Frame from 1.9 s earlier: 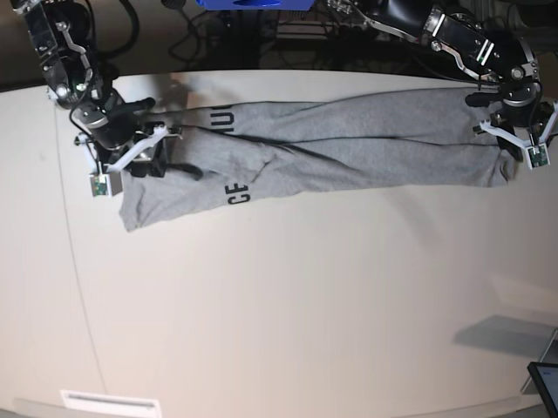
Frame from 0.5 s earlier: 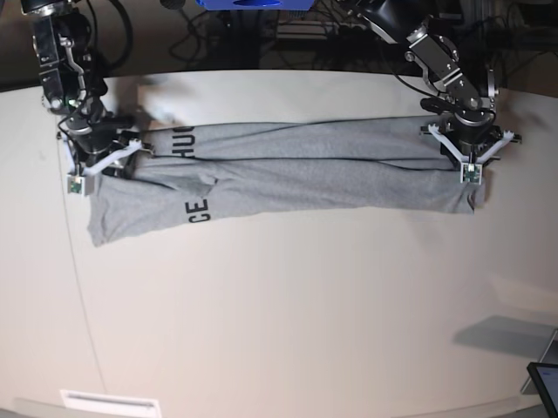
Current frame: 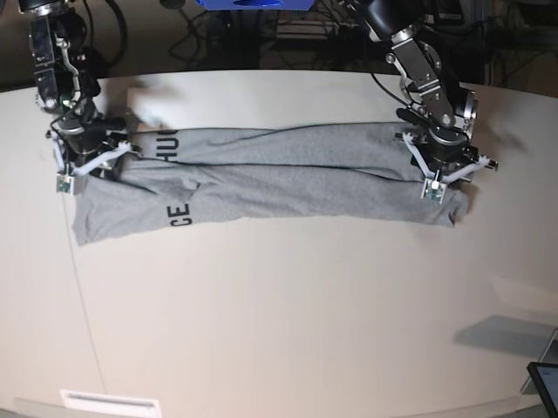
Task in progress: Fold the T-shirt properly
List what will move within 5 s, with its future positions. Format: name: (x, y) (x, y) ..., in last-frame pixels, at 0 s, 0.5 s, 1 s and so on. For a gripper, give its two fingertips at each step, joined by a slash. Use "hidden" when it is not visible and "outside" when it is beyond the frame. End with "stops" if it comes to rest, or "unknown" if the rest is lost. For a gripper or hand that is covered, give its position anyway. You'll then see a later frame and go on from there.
grey T-shirt with black lettering: (269, 178) (254, 180) (252, 178) (248, 175) stops
robot's left gripper: (443, 175)/(425, 169) (437, 175)/(419, 168) (460, 184)/(441, 178) (487, 200)/(468, 197) (514, 208)/(484, 208) (472, 201)/(444, 202) (461, 216)/(433, 217) (446, 209)/(419, 210) (430, 206)/(421, 207) (430, 198)/(429, 198) (426, 186)/(425, 186)
robot's right gripper: (111, 173)/(98, 169) (90, 174)/(77, 169) (88, 174)/(76, 169) (104, 174)/(84, 166) (97, 185)/(77, 177) (99, 181)/(79, 173) stops

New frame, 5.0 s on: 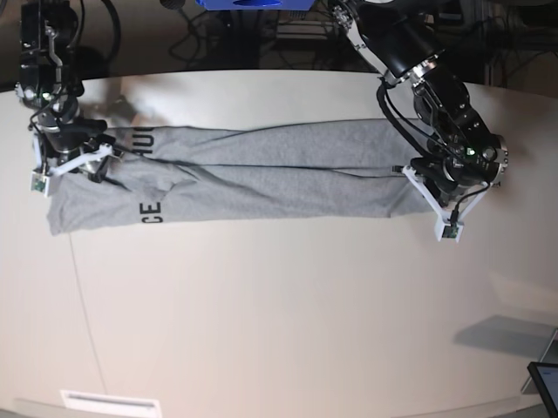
robot's left gripper: (426, 186)/(425, 186) (422, 162)/(422, 162) (451, 154)/(450, 153) (445, 158)/(444, 157) (444, 194)/(427, 186) (424, 170)/(424, 170) (423, 163)/(423, 163) (421, 140)/(421, 139) (428, 134)/(427, 133) (428, 161)/(427, 161) (423, 158)/(422, 158)
robot's right gripper: (99, 180)/(79, 172) (114, 176)/(93, 169) (115, 177)/(95, 169) (122, 179)/(102, 170) (122, 178)/(102, 169) (122, 178)/(102, 169) (122, 178)/(102, 169) (123, 174)/(103, 165) stops

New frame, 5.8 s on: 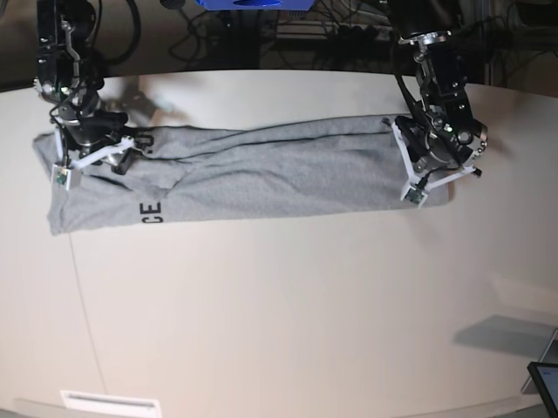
robot's left gripper: (417, 150)/(417, 149) (418, 133)/(418, 133) (418, 130)/(418, 130) (417, 119)/(417, 118) (404, 104)/(404, 104) (428, 109)/(428, 109) (462, 143)/(462, 143) (420, 152)/(416, 150) (431, 137)/(419, 130) (429, 135)/(419, 126) (445, 160)/(435, 153)
robot's right gripper: (123, 172)/(103, 164) (123, 172)/(103, 164) (123, 171)/(103, 163) (123, 171)/(103, 163) (123, 171)/(104, 163) (123, 171)/(104, 163) (129, 176)/(109, 168) (115, 180)/(94, 173) (108, 193)/(85, 188) (108, 179)/(87, 174) (119, 180)/(99, 174)

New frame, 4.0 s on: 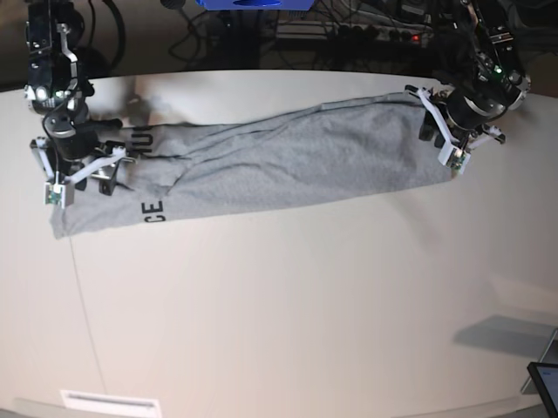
grey T-shirt with black lettering: (246, 165) (251, 170) (255, 175) (258, 173) stops
robot's left gripper: (431, 137)/(419, 130) (429, 135)/(419, 126) (445, 160)/(435, 153) (467, 175)/(456, 168) (515, 158)/(503, 154) (543, 141)/(531, 139) (521, 123)/(509, 122) (532, 136)/(507, 136) (492, 163)/(470, 162) (491, 145)/(470, 147) (470, 161)/(448, 161)
robot's right gripper: (108, 193)/(85, 188) (108, 179)/(87, 174) (119, 180)/(99, 174) (122, 200)/(99, 195) (112, 197)/(111, 197) (136, 184)/(126, 182) (144, 181)/(133, 179) stops

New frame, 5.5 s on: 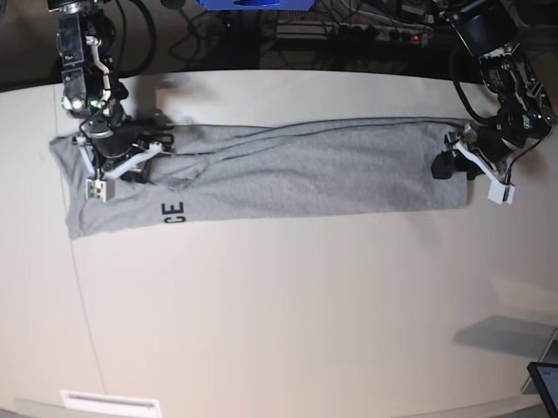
grey T-shirt with black lettering: (260, 172) (260, 172) (260, 170) (260, 171) (248, 174) (235, 176) (218, 178) (208, 178) (202, 177) stops
robot's left gripper: (453, 167)/(431, 166) (447, 168)/(425, 167) (437, 165)/(435, 164) (445, 172)/(442, 171) (415, 181)/(413, 180) (383, 199)/(380, 198) (332, 202)/(329, 201) (289, 211)/(287, 210) (267, 197)/(265, 196) (262, 195)/(259, 193) (261, 195)/(259, 194)

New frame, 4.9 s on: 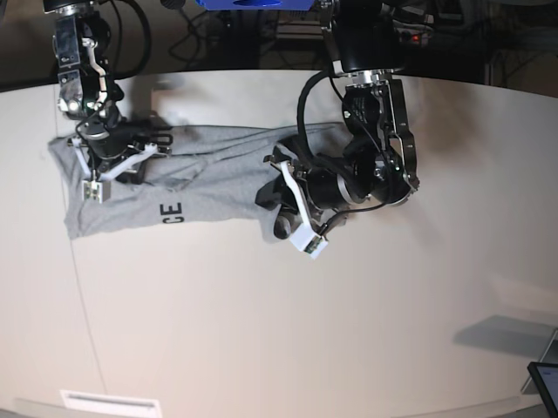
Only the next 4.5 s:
robot's left gripper: (262, 195)/(259, 194) (251, 198)/(249, 196) (237, 197)/(235, 195) (220, 191)/(218, 189) (210, 183)/(208, 181) (211, 193)/(201, 183) (161, 206)/(154, 194) (242, 203)/(242, 202) (284, 184)/(284, 184) (306, 170)/(306, 169)

